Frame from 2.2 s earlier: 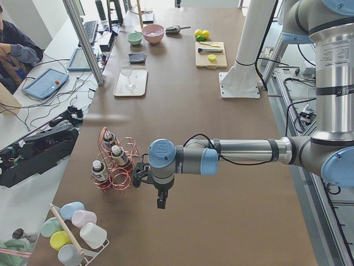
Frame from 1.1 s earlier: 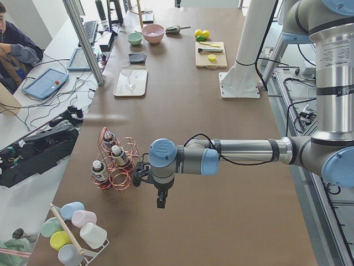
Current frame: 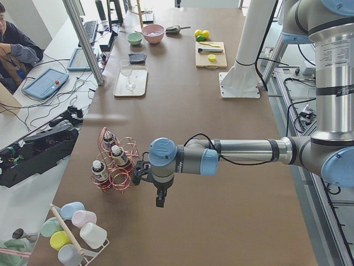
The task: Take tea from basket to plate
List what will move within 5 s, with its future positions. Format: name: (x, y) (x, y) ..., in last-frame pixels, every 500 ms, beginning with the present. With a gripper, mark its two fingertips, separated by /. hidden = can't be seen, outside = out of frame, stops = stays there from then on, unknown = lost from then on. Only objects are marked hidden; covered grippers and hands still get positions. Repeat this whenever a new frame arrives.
robot's left gripper: (162, 203)/(166, 182) (162, 203)/(166, 182) (162, 203)/(165, 182) (150, 195)/(156, 175) (141, 186)/(148, 167) (128, 174)/(143, 159) (117, 164)/(138, 155) (101, 146)/(124, 142) (92, 135)/(114, 133) (92, 133)/(113, 132) (95, 140)/(115, 140)

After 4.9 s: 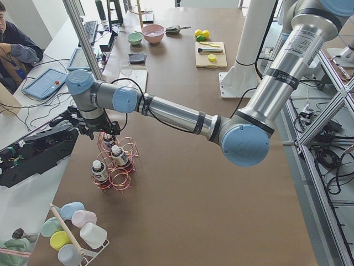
copper wire basket: (116, 162) (116, 162) (119, 162) (122, 159) (135, 141) (147, 123) (159, 105) (169, 89) (173, 82) (177, 76) (177, 74)
tea bottle with white cap: (111, 144) (111, 144) (113, 143) (116, 141) (127, 124) (139, 108) (151, 92) (162, 77) (166, 72) (170, 66) (170, 64)
tea bottle with white cap: (101, 174) (101, 174) (104, 173) (109, 170) (120, 152) (132, 134) (146, 116) (159, 99) (164, 92) (169, 85) (170, 82)
tea bottle with white cap: (122, 158) (122, 158) (125, 157) (129, 154) (141, 137) (154, 119) (165, 103) (176, 88) (180, 81) (183, 75) (183, 73)
robot's left gripper: (94, 139)/(114, 139) (96, 140)/(115, 141) (102, 140)/(110, 140) (103, 134)/(109, 134) (112, 113)/(118, 114) (129, 91)/(134, 92) (148, 73)/(153, 74) (160, 60)/(164, 60) (171, 54)/(175, 54) (175, 50)/(179, 50) (173, 49)/(177, 48)
robot's right gripper: (179, 7)/(180, 2) (179, 7)/(180, 2) (179, 7)/(180, 2) (179, 7)/(180, 2) (179, 7)/(180, 2) (179, 7)/(180, 2) (179, 7)/(180, 2) (179, 7)/(180, 2) (180, 9)/(181, 4) (176, 12)/(176, 8) (167, 16)/(166, 12)

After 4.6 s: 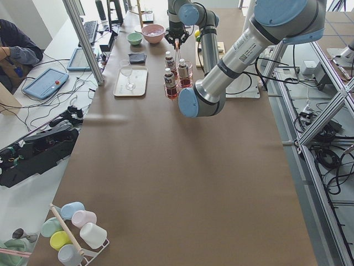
tea bottle with white cap: (171, 65) (170, 64) (169, 64) (170, 64) (171, 65) (171, 66) (171, 66) (171, 66) (171, 66) (170, 62) (165, 56)
robot's right gripper: (174, 13)/(174, 8) (165, 17)/(164, 13) (162, 23)/(159, 20) (165, 33)/(160, 31) (166, 40)/(158, 38) (167, 47)/(158, 44) (172, 53)/(163, 49) (173, 56)/(164, 53) (171, 60)/(163, 56) (167, 58)/(164, 56) (162, 47)/(159, 46)

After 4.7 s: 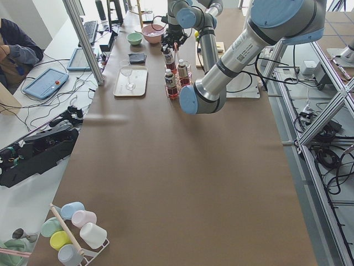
copper wire basket: (178, 75) (177, 74) (177, 73) (177, 72) (171, 74) (160, 86) (150, 97) (144, 111) (138, 127) (133, 143) (128, 151)
tea bottle with white cap: (169, 60) (161, 51) (152, 42) (142, 39) (134, 47) (133, 53) (132, 60) (132, 63) stops
tea bottle with white cap: (171, 84) (170, 83) (170, 82) (169, 81) (163, 84) (152, 96) (141, 108) (132, 123) (125, 139) (118, 155) (112, 164)
tea bottle with white cap: (183, 74) (183, 73) (183, 72) (182, 71) (177, 74) (167, 84) (158, 95) (151, 109) (145, 125) (139, 140) (134, 148)
robot's left gripper: (174, 51)/(177, 50) (174, 51)/(177, 50) (174, 51)/(178, 50) (174, 49)/(177, 49) (168, 49)/(172, 49) (156, 53)/(160, 53) (143, 67)/(148, 67) (133, 87)/(138, 87) (126, 105)/(131, 105) (117, 120)/(122, 120) (109, 131)/(114, 132)
robot's right gripper: (165, 52)/(162, 51) (159, 41)/(155, 40) (149, 28)/(146, 27) (136, 28)/(133, 26) (126, 36)/(124, 34) (126, 46)/(124, 44) (124, 52)/(123, 49) (126, 55)/(124, 52) (128, 56)/(124, 51) (129, 53)/(124, 47) (133, 38)/(128, 32)

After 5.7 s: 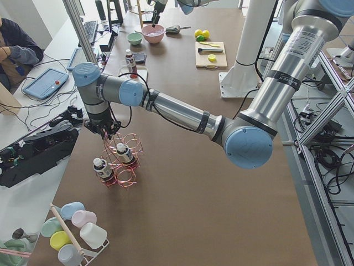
tea bottle with white cap: (105, 171) (108, 173) (108, 173) (107, 172) (108, 172) (109, 171) (112, 170) stops
robot's left gripper: (105, 138)/(110, 139) (106, 140)/(111, 140) (106, 140)/(112, 140) (106, 139)/(112, 140) (107, 139)/(112, 139) (107, 139)/(112, 139) (105, 138)/(113, 139) (98, 136)/(119, 137) (104, 154)/(126, 147) (131, 177)/(146, 161) (149, 189)/(156, 169)
robot's right gripper: (154, 27)/(153, 21) (169, 16)/(168, 10) (175, 6)/(174, 1) (181, 1)/outside (183, 1)/outside (183, 2)/outside (181, 7)/(180, 3) stops

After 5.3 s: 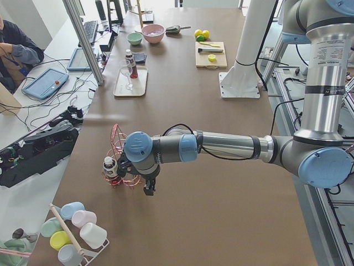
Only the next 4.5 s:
robot's left gripper: (153, 190)/(156, 169) (157, 191)/(157, 171) (159, 197)/(161, 177) (159, 196)/(161, 176) stops

